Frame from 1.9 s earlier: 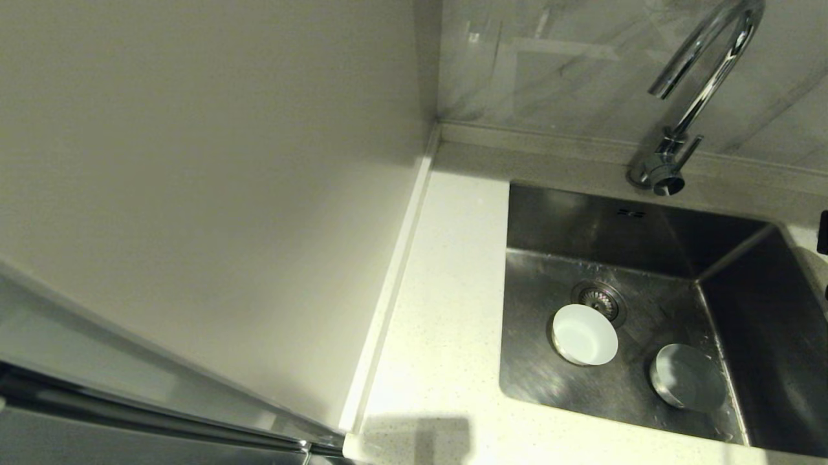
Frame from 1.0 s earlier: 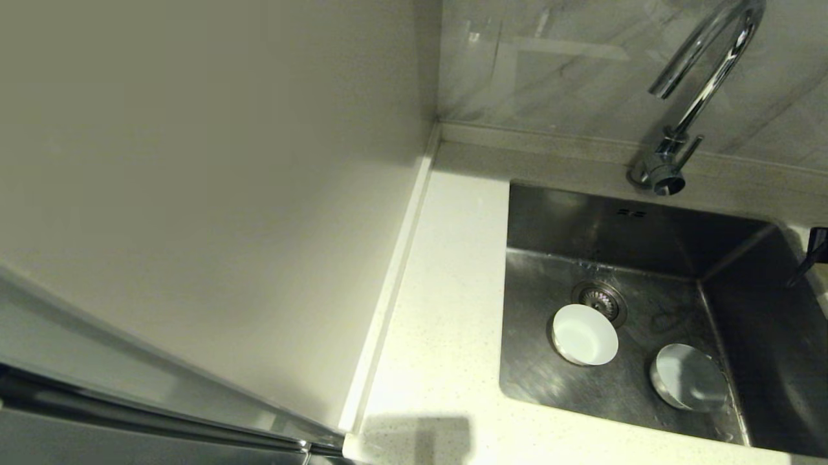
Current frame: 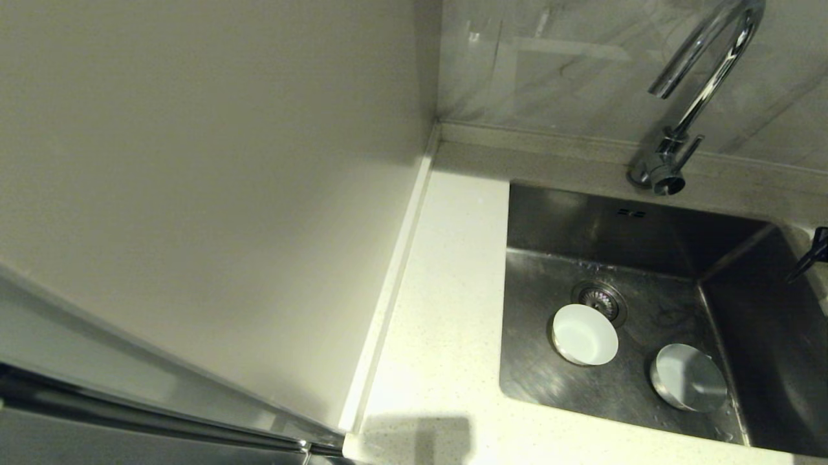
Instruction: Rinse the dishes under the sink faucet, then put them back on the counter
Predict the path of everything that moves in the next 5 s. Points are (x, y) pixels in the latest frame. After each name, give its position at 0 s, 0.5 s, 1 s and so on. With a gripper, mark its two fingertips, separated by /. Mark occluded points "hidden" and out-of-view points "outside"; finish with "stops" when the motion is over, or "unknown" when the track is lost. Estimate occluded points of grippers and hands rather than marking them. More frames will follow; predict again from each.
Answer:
white bowl: (585, 335) (585, 335) (585, 335) (585, 335) (585, 335) (585, 335) (585, 335) (585, 335) (585, 335) (578, 331) (580, 316)
robot's right gripper: (815, 246)/outside (799, 204)/outside (710, 250)/(776, 265) (675, 284)/(736, 298) (653, 327)/(710, 328) (627, 327)/(678, 321) (586, 328)/(630, 318) (570, 327)/(611, 313) (576, 319)/(612, 307) (592, 324)/(593, 323) (598, 307)/(600, 307)

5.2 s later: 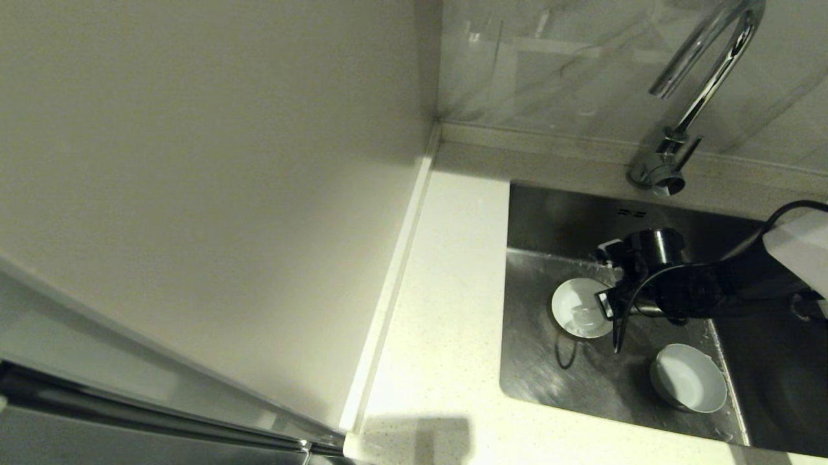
white bowl: (583, 309) (661, 275) (769, 213) hidden hidden hidden hidden hidden hidden hidden hidden
robot's right gripper: (612, 298)/(613, 298) (688, 274)/(689, 274) (817, 215)/(819, 215) outside outside outside outside outside outside outside outside

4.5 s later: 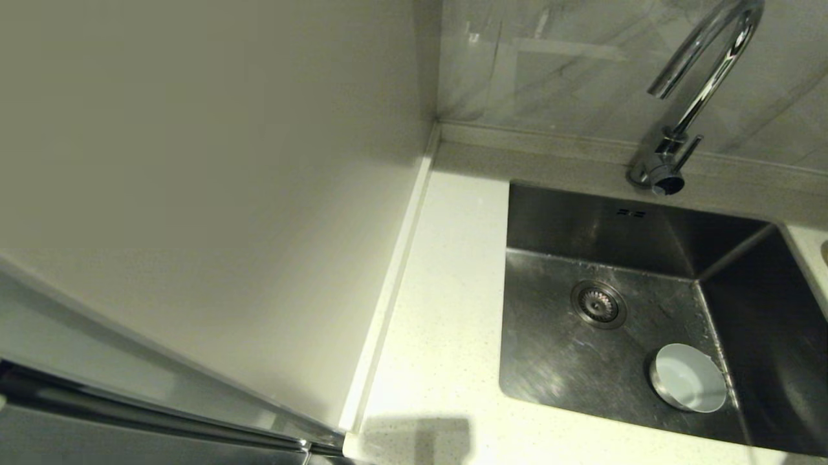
robot's right gripper: outside outside outside outside outside (791, 292)/outside (753, 336)/outside (720, 377)/(797, 379) (695, 391)/(764, 378) (662, 349)/(727, 344) (662, 367)/(728, 368)

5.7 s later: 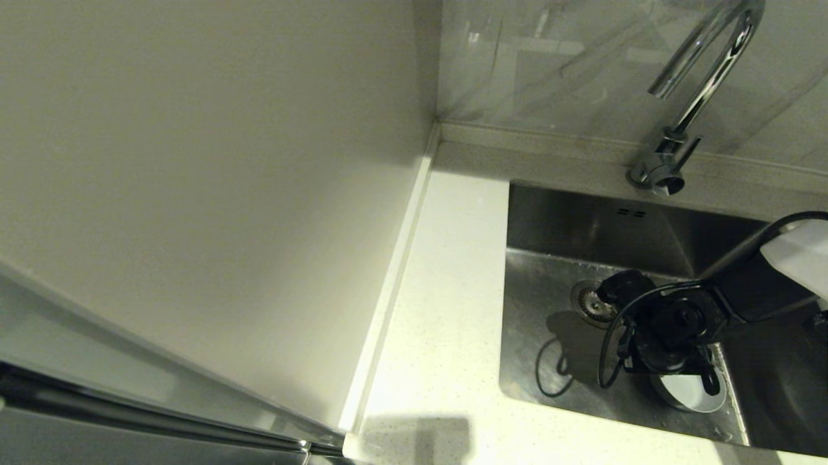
white bowl: (688, 378) (688, 378) (688, 378) (688, 378) (693, 381) (720, 396) stops
robot's right gripper: (630, 361)/(693, 362) (626, 375)/(686, 377) (631, 362)/(691, 366) (637, 362)/(693, 366) (659, 368)/(669, 369) (658, 360)/(660, 360) (677, 343)/(679, 344) (680, 337)/(719, 339) (686, 355)/(742, 365) (665, 361)/(723, 381) (670, 357)/(727, 379)

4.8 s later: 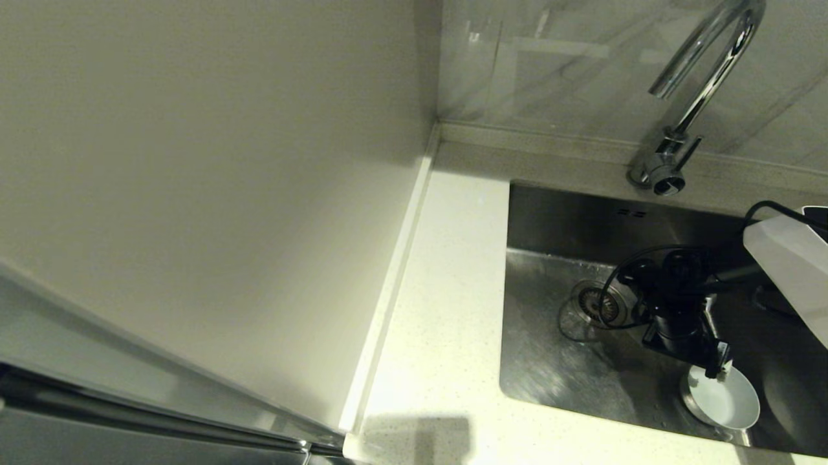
white bowl: (719, 394) (719, 394) (722, 397) (736, 400) (748, 390) (689, 362) (671, 317) (685, 277) (748, 300) (812, 323) hidden
robot's right gripper: (661, 356)/(718, 376) (682, 365)/(741, 387) (682, 376)/(728, 394) (704, 376)/(706, 376) (711, 360)/(713, 361) (647, 330)/(649, 331) (651, 275)/(652, 276) (682, 222)/(683, 224) (700, 234)/(700, 236) (810, 281)/(812, 282) outside

